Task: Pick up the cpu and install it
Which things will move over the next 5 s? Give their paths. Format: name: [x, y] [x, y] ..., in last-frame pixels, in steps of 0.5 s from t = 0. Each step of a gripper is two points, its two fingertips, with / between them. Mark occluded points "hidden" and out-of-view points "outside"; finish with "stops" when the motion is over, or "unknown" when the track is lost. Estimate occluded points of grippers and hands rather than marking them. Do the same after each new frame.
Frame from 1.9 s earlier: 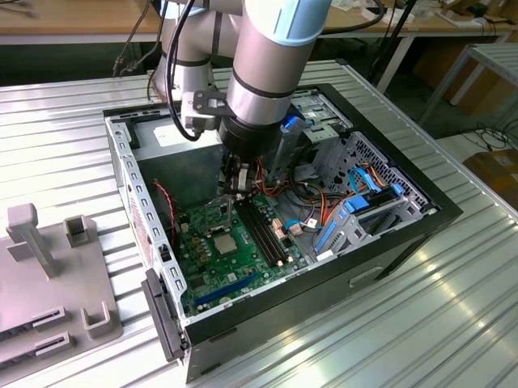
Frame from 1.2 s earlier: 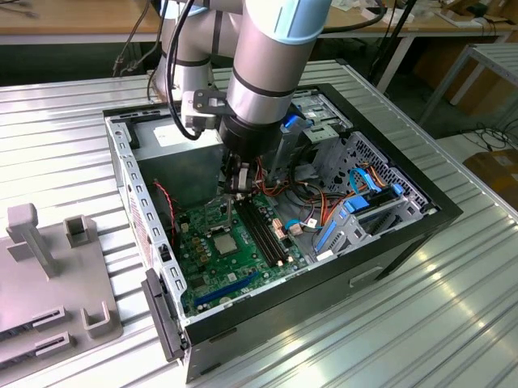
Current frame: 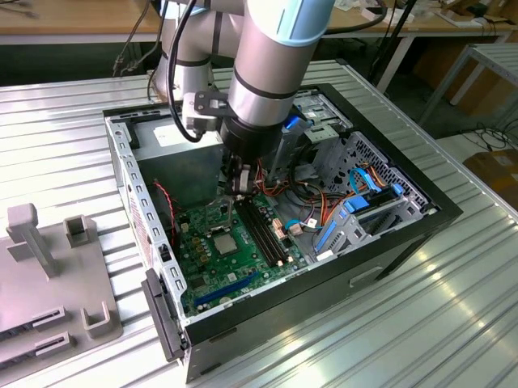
gripper: [232, 192]/[232, 192] [232, 193]/[232, 193] [232, 193]/[232, 193] [232, 193]/[232, 193] [232, 192]/[232, 193] [232, 192]/[232, 193] [233, 194]/[233, 194] [234, 196]/[234, 196] [235, 198]/[235, 198] [237, 200]/[237, 200] [238, 202]/[238, 202]

